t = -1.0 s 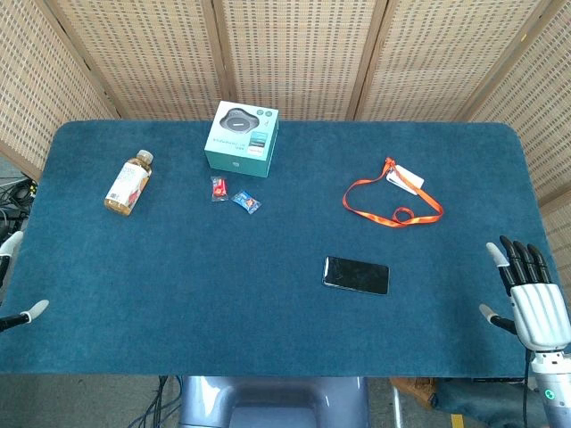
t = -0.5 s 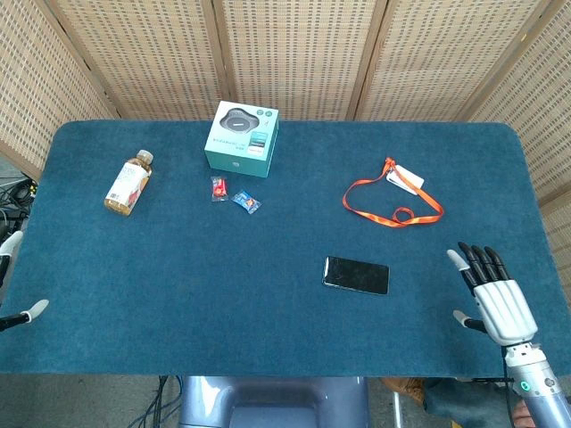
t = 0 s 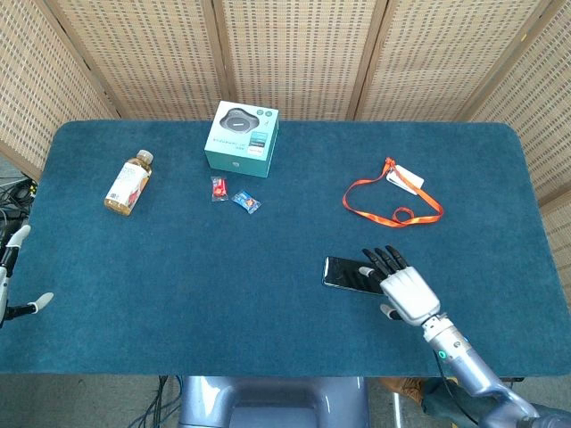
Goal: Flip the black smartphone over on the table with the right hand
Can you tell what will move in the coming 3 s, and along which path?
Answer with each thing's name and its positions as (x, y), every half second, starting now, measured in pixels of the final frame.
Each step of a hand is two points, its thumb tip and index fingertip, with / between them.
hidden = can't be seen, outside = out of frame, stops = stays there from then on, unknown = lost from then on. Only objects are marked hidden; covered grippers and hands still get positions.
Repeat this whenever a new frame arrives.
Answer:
black smartphone with blue back: (356, 276) (356, 276) (356, 274) (358, 264) (360, 247) (353, 237) (353, 237)
right robot hand: (382, 307)/(360, 269) (358, 299)/(335, 267) (357, 293)/(337, 264) (360, 281)/(343, 257) (367, 251)/(358, 236) (364, 230)/(352, 210) (364, 229)/(347, 185)

